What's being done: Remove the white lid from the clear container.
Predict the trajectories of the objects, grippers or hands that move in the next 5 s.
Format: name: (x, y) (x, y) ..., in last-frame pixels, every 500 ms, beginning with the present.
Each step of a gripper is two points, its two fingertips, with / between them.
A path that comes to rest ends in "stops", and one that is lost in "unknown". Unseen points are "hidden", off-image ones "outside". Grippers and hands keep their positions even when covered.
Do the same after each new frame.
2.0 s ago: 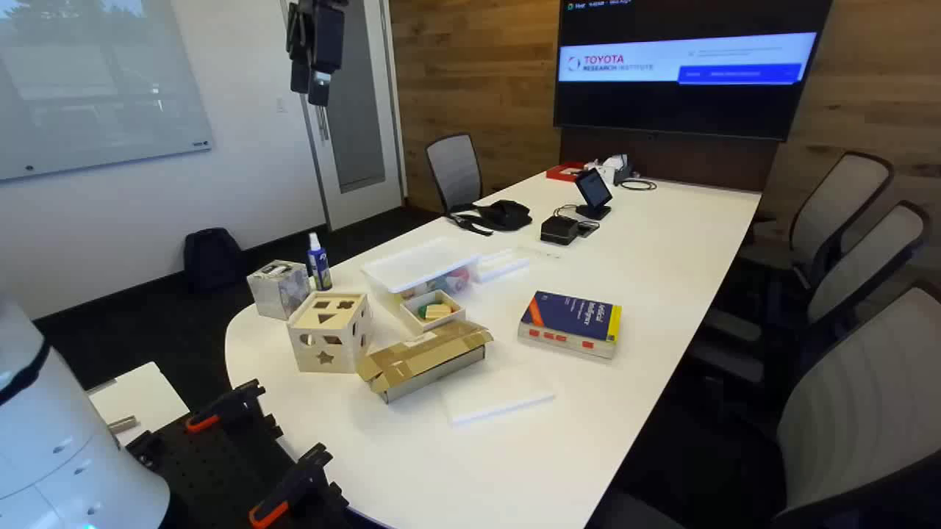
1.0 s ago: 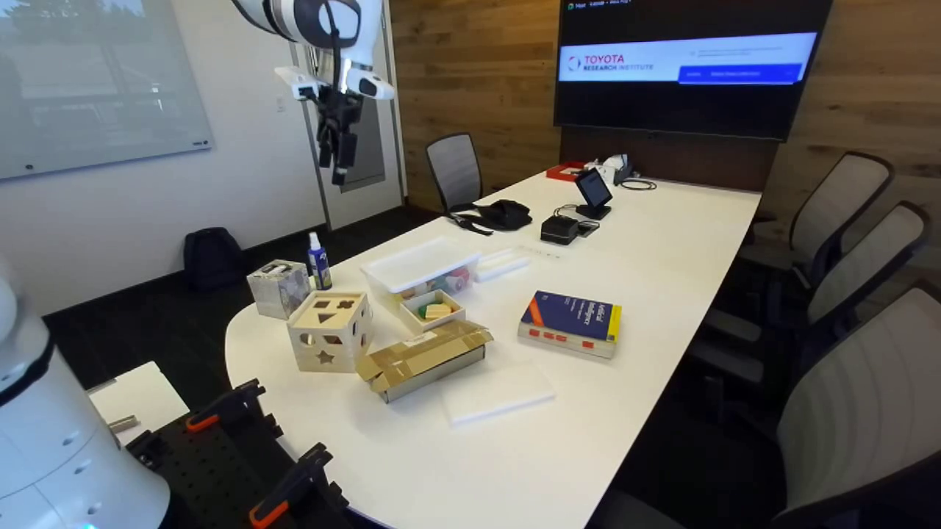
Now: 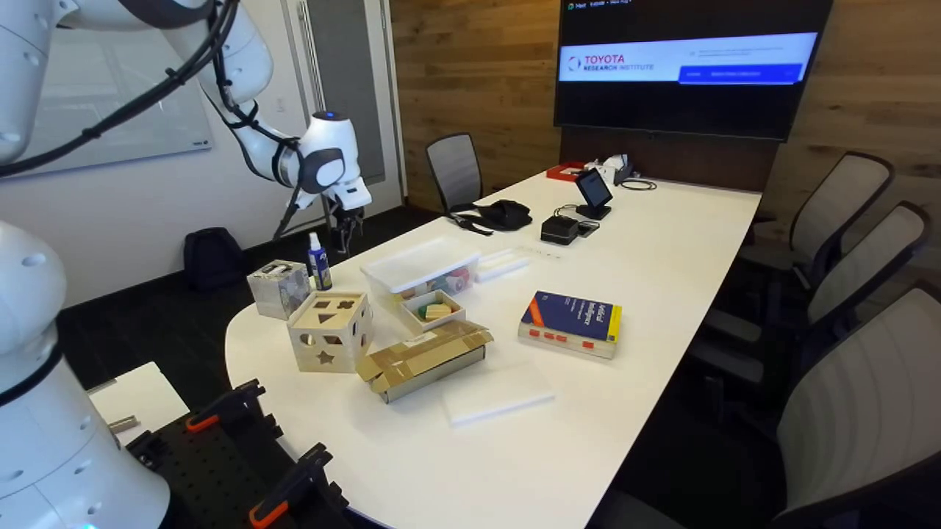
gripper: (347, 256)/(358, 236) (354, 268)/(370, 249) (362, 277)/(377, 258) (371, 285)/(384, 266) (379, 280)/(386, 269) (382, 277)/(388, 268) (382, 275)/(388, 266) (375, 262)/(380, 254) (364, 247)/(369, 239) (367, 250)/(374, 238) (375, 262)/(382, 246)

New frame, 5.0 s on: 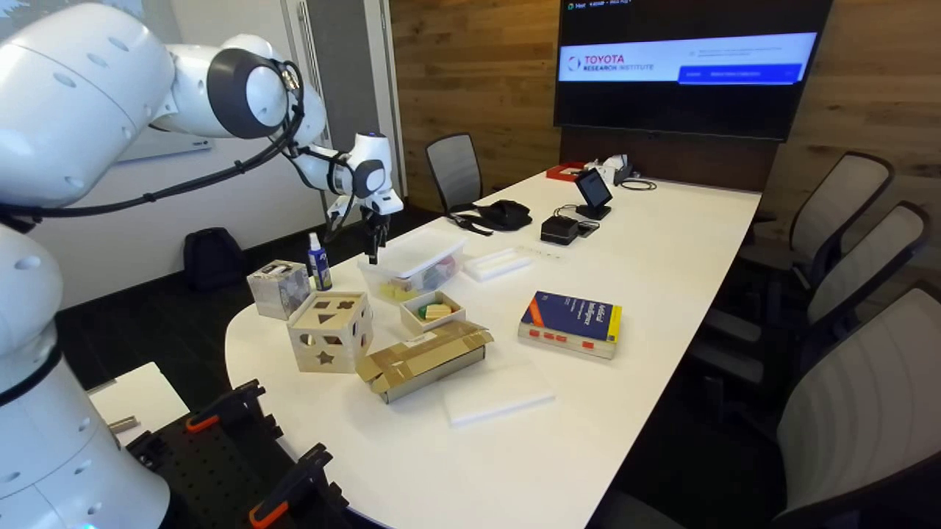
white lid: (412, 253) (412, 253) (412, 251) (397, 248) stops
gripper: (375, 262)/(382, 246) (378, 268)/(384, 252) (379, 272)/(384, 260) (379, 266)/(380, 262) (377, 266)/(377, 266) (369, 267)/(369, 267) (364, 260)/(364, 259) (362, 259)/(362, 259) (360, 258)/(359, 258) stops

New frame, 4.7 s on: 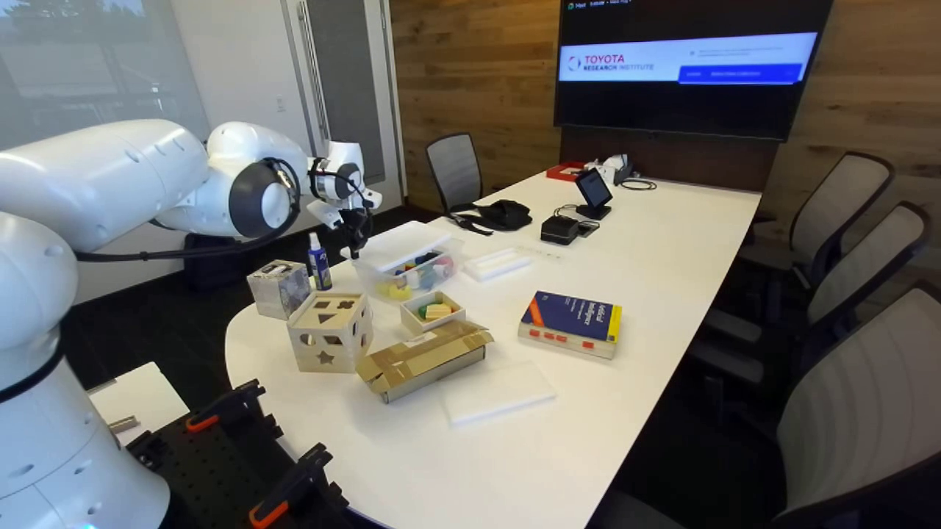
gripper: (355, 257)/(355, 257) (353, 256)/(353, 256) (344, 255)/(343, 254) (344, 244)/(344, 244) (385, 241)/(385, 240) (412, 253)/(411, 253) (402, 266)/(402, 266) (387, 266)/(387, 266) stops

